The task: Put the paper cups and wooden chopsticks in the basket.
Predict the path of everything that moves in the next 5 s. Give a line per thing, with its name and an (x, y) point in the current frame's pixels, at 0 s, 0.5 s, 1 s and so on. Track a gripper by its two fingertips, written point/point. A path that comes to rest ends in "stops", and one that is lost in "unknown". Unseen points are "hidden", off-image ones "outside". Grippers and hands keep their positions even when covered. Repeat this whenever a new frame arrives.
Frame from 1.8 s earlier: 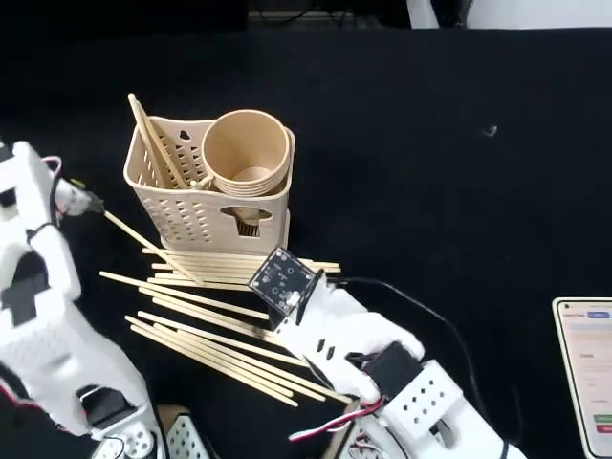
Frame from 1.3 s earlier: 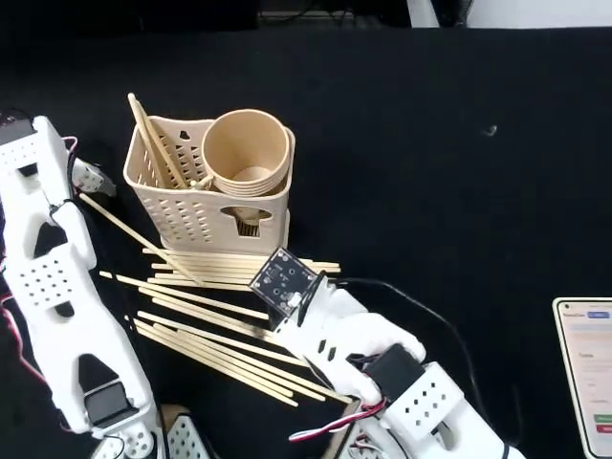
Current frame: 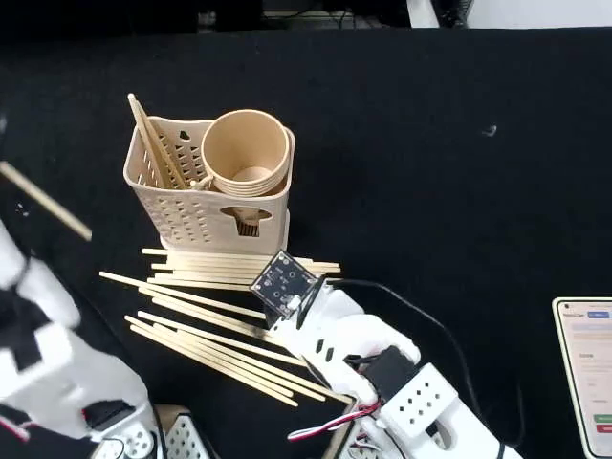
wooden chopstick: (23, 184) (94, 125) (144, 136) (159, 158) stops
wooden chopstick: (208, 356) (208, 356) (208, 356) (208, 356) (208, 356) (208, 356) (209, 350) (212, 338) (201, 285) (170, 207) (125, 110)
wooden chopstick: (239, 361) (239, 361) (239, 361) (239, 361) (239, 361) (239, 361) (238, 358) (237, 344) (231, 301) (210, 233) (153, 132)
wooden chopstick: (214, 365) (214, 365) (214, 365) (214, 365) (214, 365) (214, 365) (215, 360) (224, 352) stops
left gripper: outside (80, 55)/(92, 52) (73, 59)/(104, 47) outside (2, 251)/(21, 243) (11, 277)/(33, 267) (13, 283)/(36, 273) (13, 283)/(36, 273) (22, 289)/(49, 279) (46, 299)/(75, 290) (75, 314)/(107, 302)
right gripper: (268, 316)/(290, 296) (268, 316)/(290, 296) (268, 316)/(290, 296) (263, 333)/(281, 310) (244, 372)/(255, 345) (231, 384)/(242, 352) (229, 369)/(241, 344) (233, 350)/(239, 338) (231, 309)/(238, 300) (216, 253)/(225, 242) (162, 171)/(176, 157)

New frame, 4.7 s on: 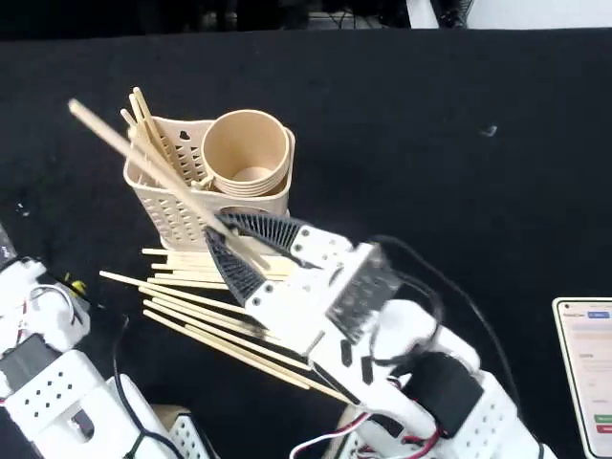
wooden chopstick: (153, 172) (107, 69) (127, 96) (145, 122) (154, 139) (161, 153) stops
wooden chopstick: (199, 201) (122, 86) (147, 117) (166, 143) (165, 148) stops
wooden chopstick: (226, 350) (226, 350) (226, 350) (226, 350) (226, 350) (227, 348) (232, 340) (237, 332) (247, 319) (256, 319) (263, 319)
wooden chopstick: (227, 335) (227, 335) (227, 335) (227, 335) (227, 335) (227, 334) (230, 328) (232, 323) (238, 318) (250, 324) (259, 330)
wooden chopstick: (271, 364) (271, 364) (271, 364) (271, 364) (271, 364) (270, 363) (269, 354) (268, 345) (271, 334) (277, 331) (287, 330)
left gripper: (59, 304)/(88, 296) (86, 321)/(121, 306) (86, 321)/(121, 306) (86, 321)/(121, 306) (86, 321)/(121, 306) (86, 321)/(120, 306) (83, 322)/(117, 307) stops
right gripper: (207, 228)/(216, 215) (133, 133)/(149, 119) (124, 117)/(146, 97) (129, 126)/(155, 101) (185, 236)/(207, 210) (230, 324)/(249, 298) (234, 329)/(249, 306) (238, 335)/(249, 314) (244, 329)/(253, 313) (257, 333)/(265, 317) (265, 334)/(273, 317)

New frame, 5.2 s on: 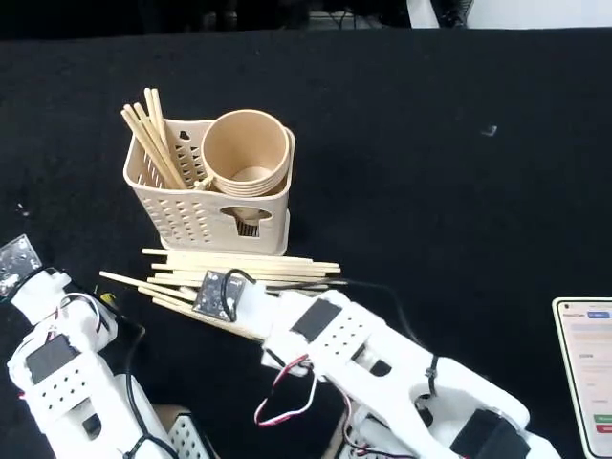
wooden chopstick: (265, 318) (271, 315) (280, 309) (283, 302) (282, 293) (276, 289) (245, 255) (187, 189) (130, 124) (152, 148) (161, 158)
wooden chopstick: (292, 330) (304, 326) (316, 325) stops
right gripper: (268, 333)/(275, 316) (268, 321)/(275, 308) (291, 321)/(300, 302) (295, 313)/(306, 290) (292, 302)/(299, 289) (287, 301)/(294, 290) (258, 272)/(266, 263) (198, 210)/(207, 202) (137, 149)/(148, 142) (123, 173)/(144, 149) (217, 300)/(236, 273)

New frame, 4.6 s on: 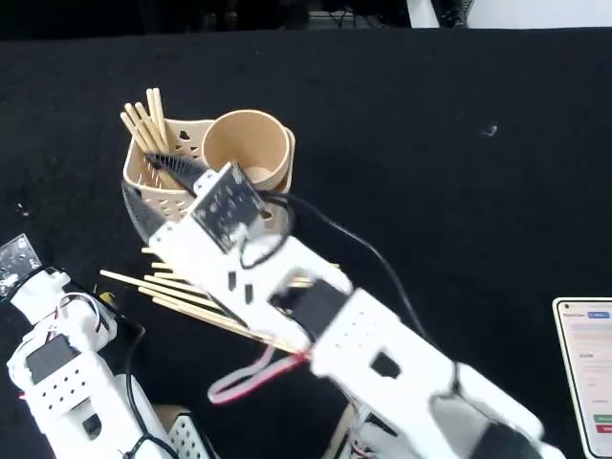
wooden chopstick: (266, 336) (266, 336) (260, 334) (256, 332) (262, 323) (265, 324) (262, 338) (260, 341) (258, 343) stops
wooden chopstick: (238, 331) (238, 331) (237, 330) (246, 332) (273, 329) (287, 334) (283, 357) (281, 369) (279, 371) stops
wooden chopstick: (222, 317) (222, 317) (220, 319) (219, 319) (236, 313) (250, 313) (246, 325) (243, 326) (237, 328) (231, 329) (223, 325)
wooden chopstick: (185, 296) (185, 296) (184, 292) (183, 293) (193, 283) (203, 269) stops
right gripper: (122, 182)/(145, 154) (241, 330)/(258, 302) (243, 333)/(254, 314) (244, 336)/(252, 321) (261, 331)/(269, 316) (270, 334)/(279, 316) (253, 350)/(264, 325) (239, 353)/(251, 324) (230, 345)/(241, 320) (222, 338)/(231, 317) (217, 332)/(226, 314)

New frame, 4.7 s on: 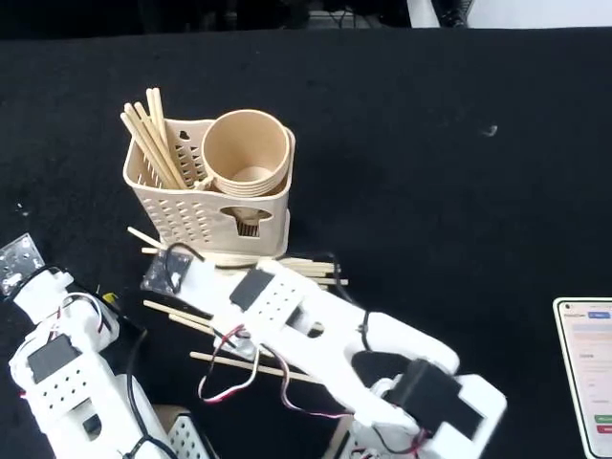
wooden chopstick: (277, 373) (277, 374) (277, 376) (277, 377) (277, 377) (277, 377) (277, 377) (277, 377) (277, 377) (276, 374) (264, 347)
wooden chopstick: (229, 329) (219, 322) (210, 315) (194, 289) (149, 182) (114, 135) (122, 117) (159, 156) stops
right gripper: (218, 335)/(228, 316) (216, 330)/(224, 314) (214, 324)/(221, 311) (203, 300)/(209, 290) (154, 200)/(166, 189) (120, 152)/(131, 142) (129, 136)/(143, 120) (142, 177)/(167, 155) (237, 348)/(252, 319) (244, 374)/(254, 347) (235, 345)/(240, 334)

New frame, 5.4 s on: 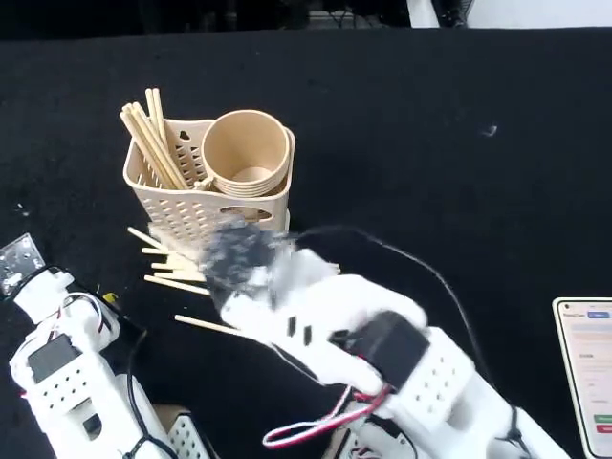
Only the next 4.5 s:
wooden chopstick: (261, 339) (261, 339) (261, 339) (261, 339) (261, 339) (261, 339) (261, 339) (245, 314) (217, 274) (158, 189)
wooden chopstick: (229, 279) (153, 164) (131, 114) (147, 140) (158, 168) stops
right gripper: (209, 273)/(219, 264) (134, 154)/(145, 144) (113, 101)/(124, 90) (161, 156)/(178, 138) (206, 233)/(228, 208) (217, 278)/(232, 255) (227, 323)/(237, 302) (221, 317)/(229, 300) (204, 278)/(213, 265) (141, 181)/(154, 169)

